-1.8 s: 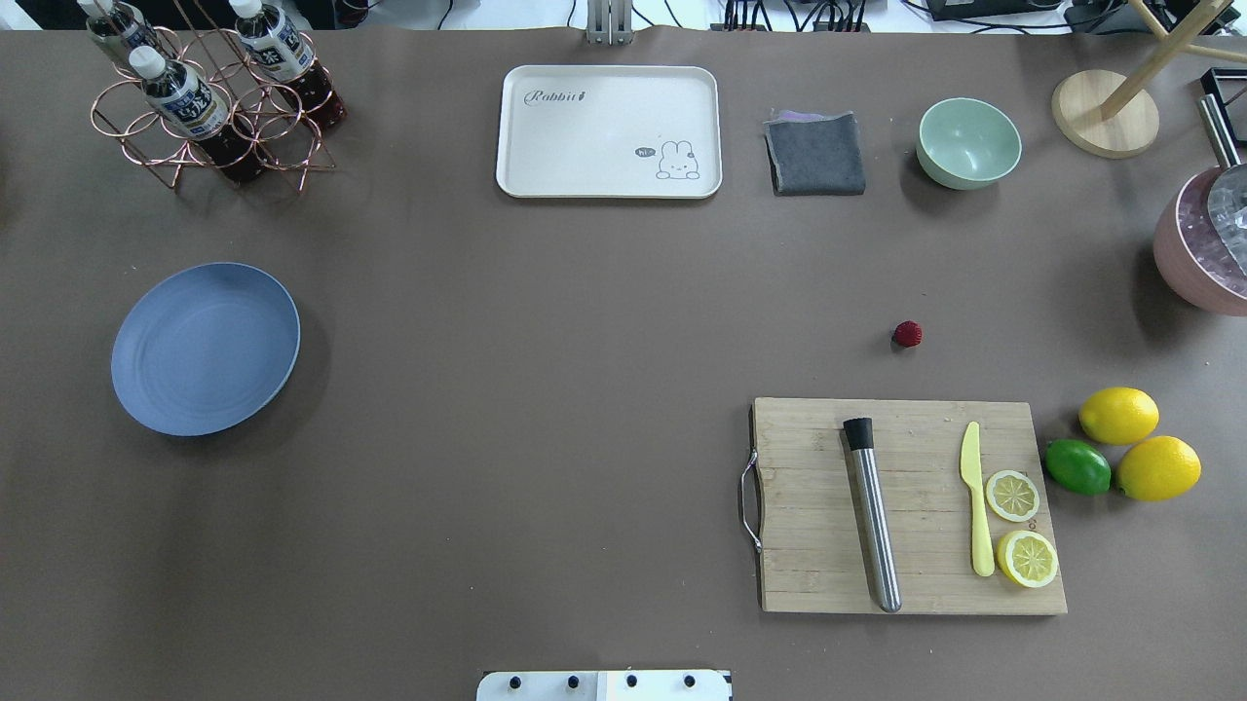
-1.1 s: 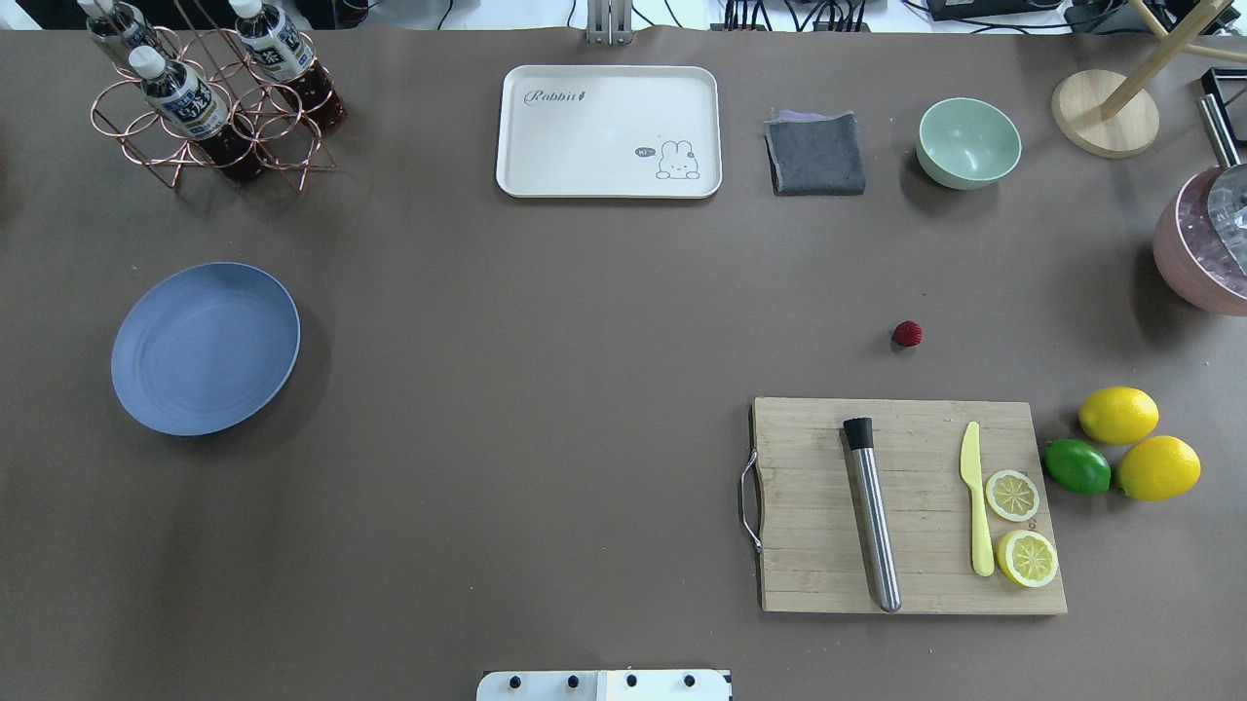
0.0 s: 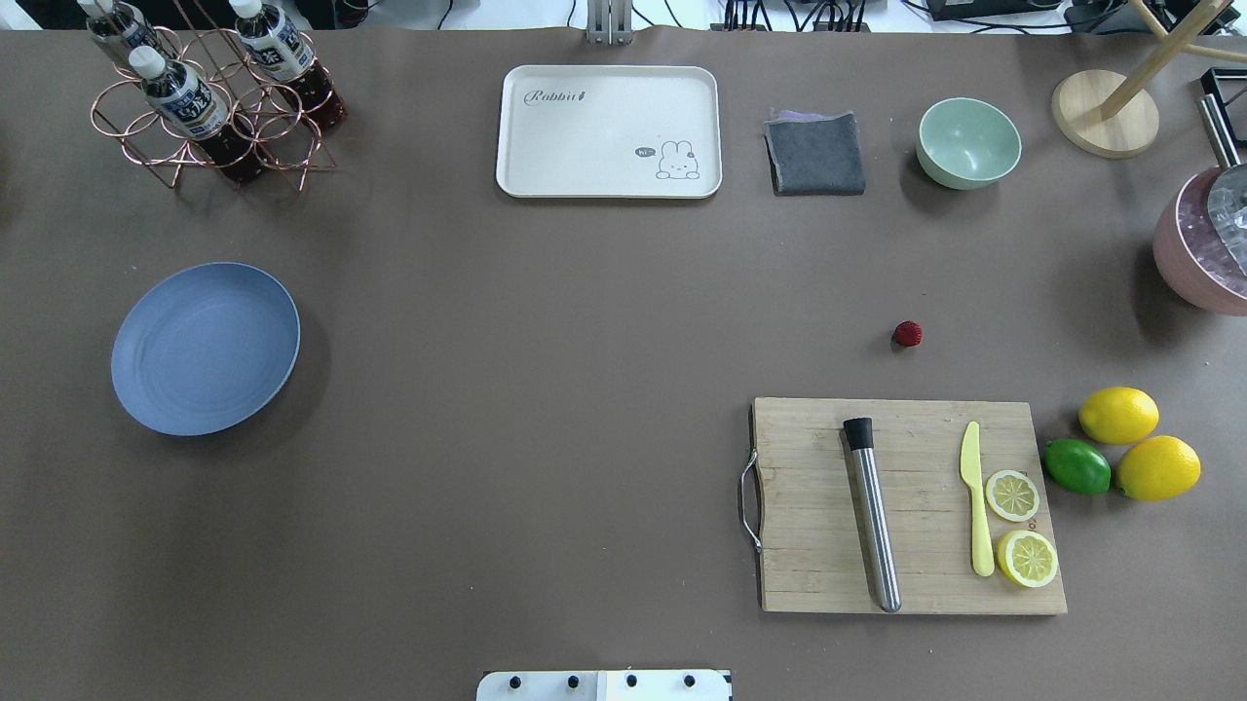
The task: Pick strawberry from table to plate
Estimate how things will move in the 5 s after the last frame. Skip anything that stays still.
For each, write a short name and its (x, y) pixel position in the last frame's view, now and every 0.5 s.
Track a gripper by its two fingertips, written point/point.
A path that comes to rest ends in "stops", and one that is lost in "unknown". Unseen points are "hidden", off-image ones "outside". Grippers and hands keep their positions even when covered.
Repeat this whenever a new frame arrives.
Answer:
blue plate: (207, 349) (207, 349) (207, 349) (207, 349) (207, 349) (207, 349) (209, 349) (212, 350) (287, 322) (367, 291) (462, 272)
robot's left gripper: outside outside outside outside/(40, 201) (80, 257)/(136, 262) (105, 283)/(156, 288) (111, 309)/(150, 314) (144, 332)/(174, 335) (168, 325)/(171, 325) (235, 284)/(238, 283) (385, 275)/(387, 274)
robot's right gripper: outside outside outside (1208, 226)/outside (1123, 240)/(1191, 228) (1100, 245)/(1169, 230) stops

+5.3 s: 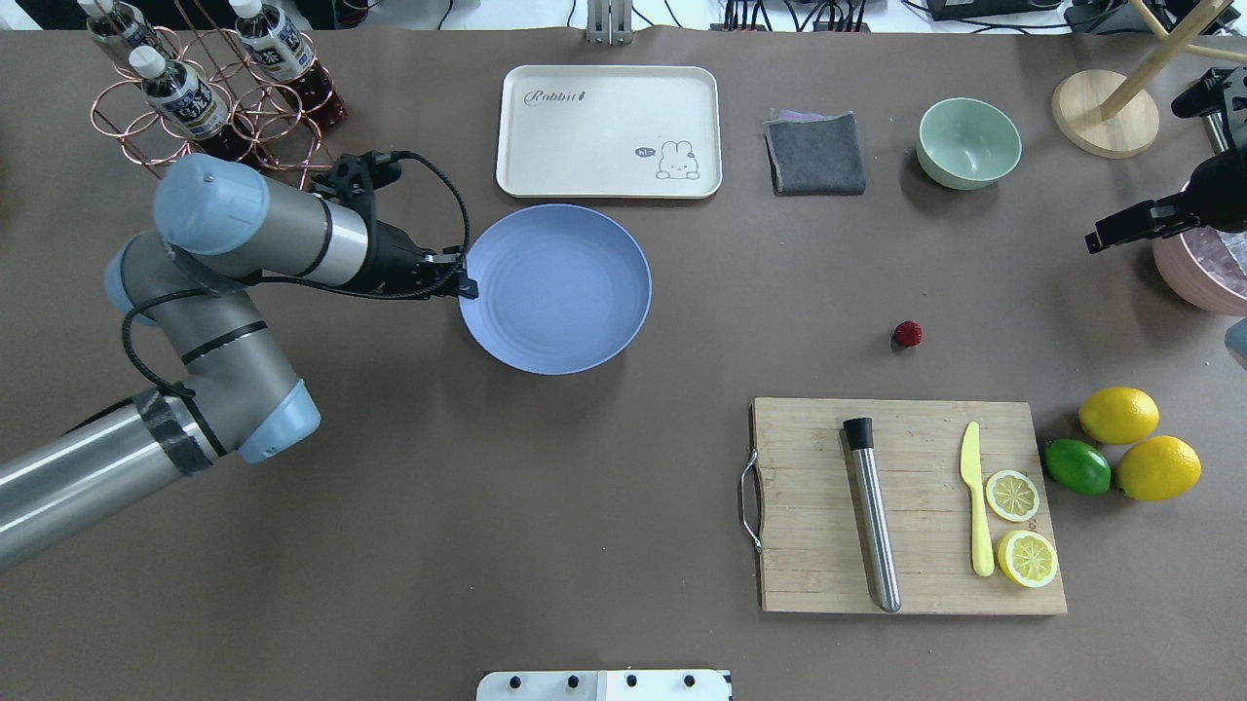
blue plate: (555, 288) (598, 316) (606, 327) stops
red strawberry: (908, 335) (908, 335) (908, 335) (908, 335) (908, 335) (908, 335) (908, 335) (908, 335) (908, 335) (886, 328) (801, 317)
robot's left gripper: (465, 291)/(468, 290) (514, 322)/(518, 321) (500, 324)/(534, 317) (389, 289)/(445, 280) (147, 229)/(204, 235) outside outside outside stops
robot's right gripper: (1092, 244)/(1161, 229) (1092, 244)/(1161, 230) (1087, 247)/(1155, 233) (1035, 246)/(1103, 237) (967, 252)/(1035, 248) (935, 265)/(1003, 262) (915, 301)/(983, 294) (887, 327)/(952, 321) (887, 332)/(935, 328) (882, 336)/(905, 334) (802, 308)/(826, 308)

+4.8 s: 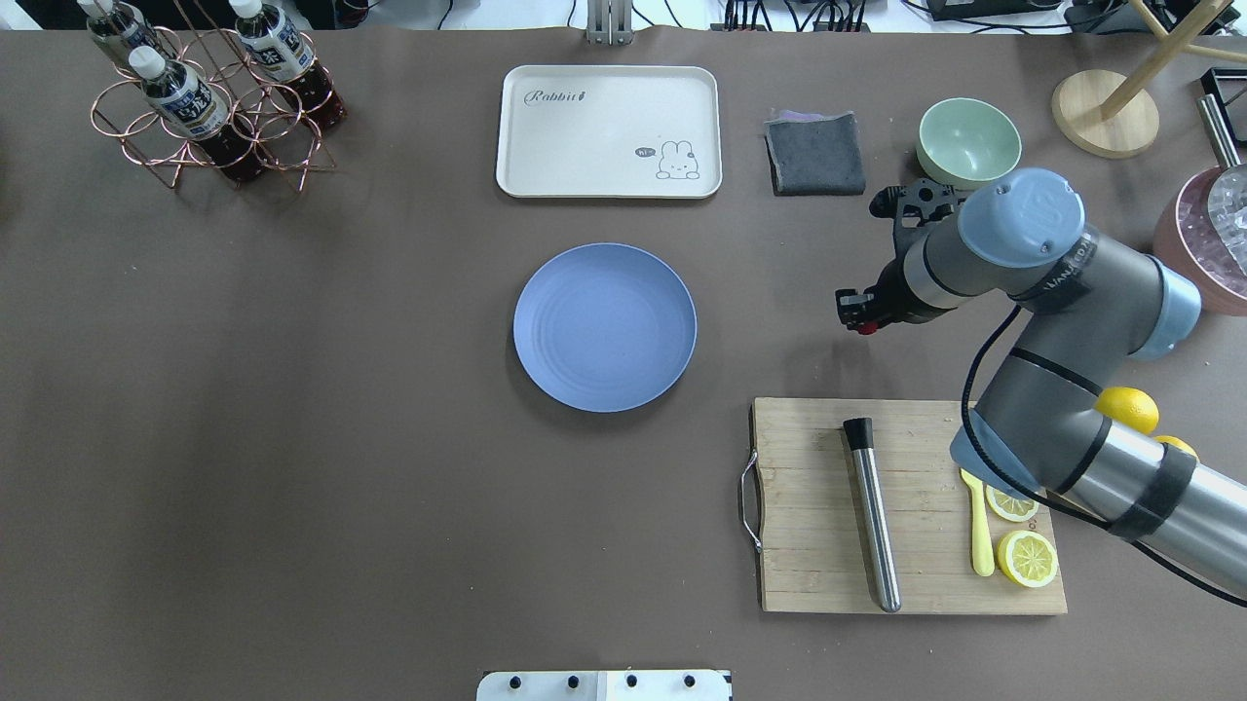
red strawberry: (865, 321) (730, 313) (632, 317) (607, 334) stops
robot's right gripper: (852, 322)/(875, 321) (727, 308)/(752, 309) (616, 315)/(640, 318) (593, 335)/(617, 337) (591, 338)/(619, 341) (572, 304)/(643, 312) (667, 231)/(744, 233) (902, 205)/(987, 187) (1141, 217)/(1228, 187) outside outside

